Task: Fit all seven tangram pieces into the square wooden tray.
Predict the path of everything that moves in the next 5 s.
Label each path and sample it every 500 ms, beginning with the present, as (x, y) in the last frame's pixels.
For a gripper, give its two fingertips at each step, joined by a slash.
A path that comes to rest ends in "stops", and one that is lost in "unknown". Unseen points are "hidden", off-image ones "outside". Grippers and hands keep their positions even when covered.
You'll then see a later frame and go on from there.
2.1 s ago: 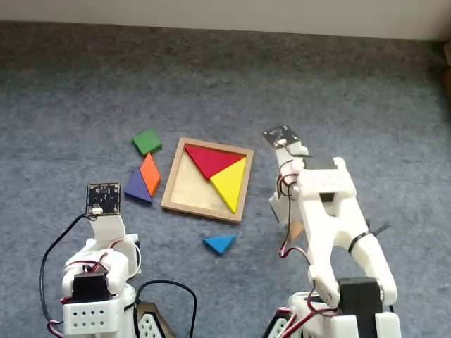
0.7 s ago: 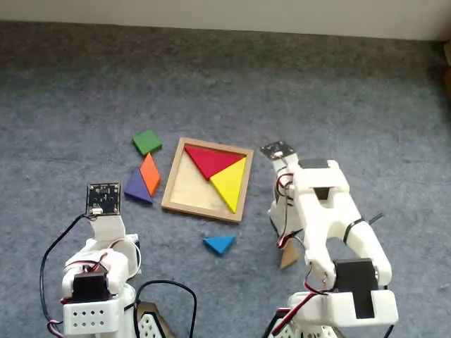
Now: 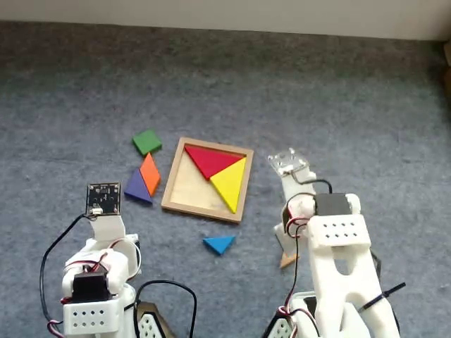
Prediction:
small brown triangle: (290, 256) hidden hidden hidden (284, 239) (284, 239) (284, 240) (283, 241) (281, 242) (278, 246) (263, 237)
right gripper: (288, 256)/(318, 245) (288, 275)/(317, 262) (286, 266)/(314, 254) (281, 241)/(310, 232) (273, 239)/(304, 232) (271, 240)/(302, 234) (272, 239)/(301, 235) (272, 239)/(298, 236) (269, 240)/(292, 236) (268, 243)/(286, 239) (255, 234)/(269, 229)

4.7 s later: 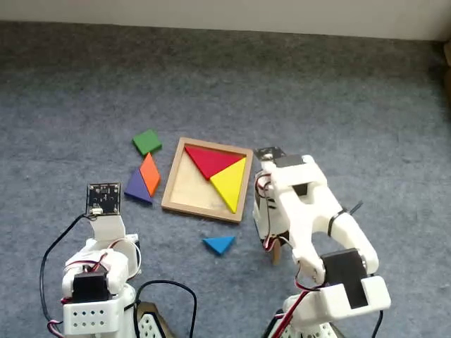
small brown triangle: (277, 249) (254, 228) (238, 216) (223, 205) (219, 202) (216, 201) (216, 201) (217, 202) stops
right gripper: (268, 244)/(283, 240) (246, 228)/(259, 221) (228, 218)/(241, 207) (213, 208)/(225, 195) (209, 199)/(223, 188) (214, 196)/(226, 185) (215, 198)/(227, 187) (214, 203)/(226, 191) (212, 209)/(226, 195) (221, 211)/(234, 197) (231, 228)/(245, 214)

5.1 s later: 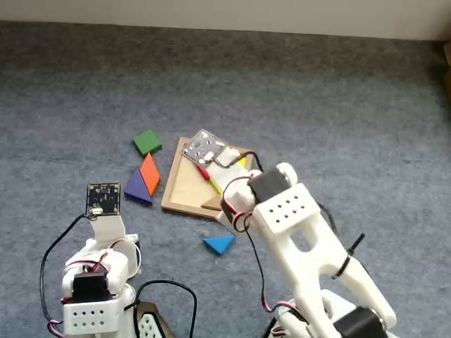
small blue triangle: (219, 244) (219, 244) (219, 244) (219, 244) hidden hidden hidden (67, 202) (61, 201) stops
right gripper: (233, 232)/(247, 218) (235, 242)/(250, 228) (237, 252)/(253, 237) (223, 263)/(242, 244) (216, 277)/(234, 256) (215, 274)/(230, 256) (214, 270)/(226, 255) (222, 261)/(232, 250) (256, 248)/(265, 242) (293, 246)/(303, 243) (301, 249)/(311, 247)

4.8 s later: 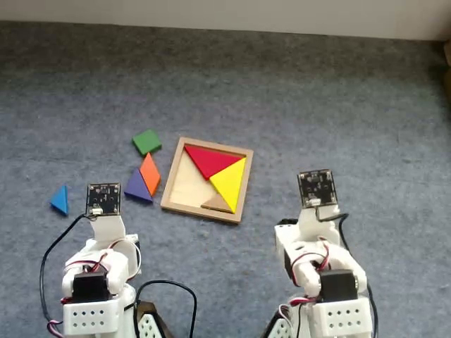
green square: (147, 142) (147, 142) (147, 142) (147, 142) (147, 142) (148, 143) (149, 142) (163, 157) (179, 175) (193, 190) (194, 190)
left gripper: (110, 248)/(118, 248) (95, 239)/(105, 241) (80, 230)/(93, 233) (90, 202)/(121, 207) (113, 160)/(152, 160) (133, 148)/(162, 143) (137, 145)/(163, 139) (151, 157)/(175, 158) (168, 171)/(191, 182) (181, 182)/(202, 201) (176, 178)/(196, 194)

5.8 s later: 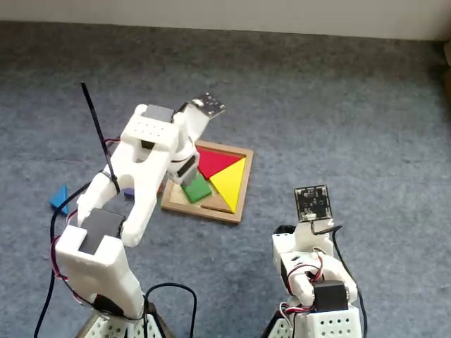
green square: (197, 189) (200, 186) (206, 191) stops
left gripper: (169, 172)/(187, 183) (173, 177)/(186, 185) (188, 187)/(198, 195) (147, 180)/(164, 187) (90, 169)/(118, 174) (64, 189)/(102, 196) (51, 206)/(95, 214) (47, 207)/(89, 213) (40, 201)/(80, 203) (42, 198)/(84, 200) (41, 197)/(83, 198)

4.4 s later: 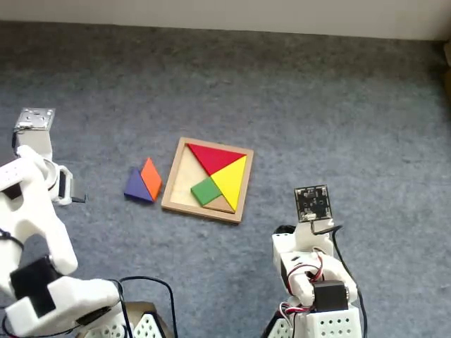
small blue triangle: hidden hidden hidden hidden (52, 183) hidden hidden (55, 170) hidden hidden hidden
left gripper: (42, 199)/(83, 201) (42, 197)/(85, 199) (35, 198)/(72, 196) (38, 192)/(73, 189) (39, 187)/(73, 184) (35, 192)/(68, 186) (39, 191)/(66, 188) (37, 191)/(66, 189) (35, 183)/(67, 178) (34, 175)/(69, 167) (28, 175)/(65, 170)

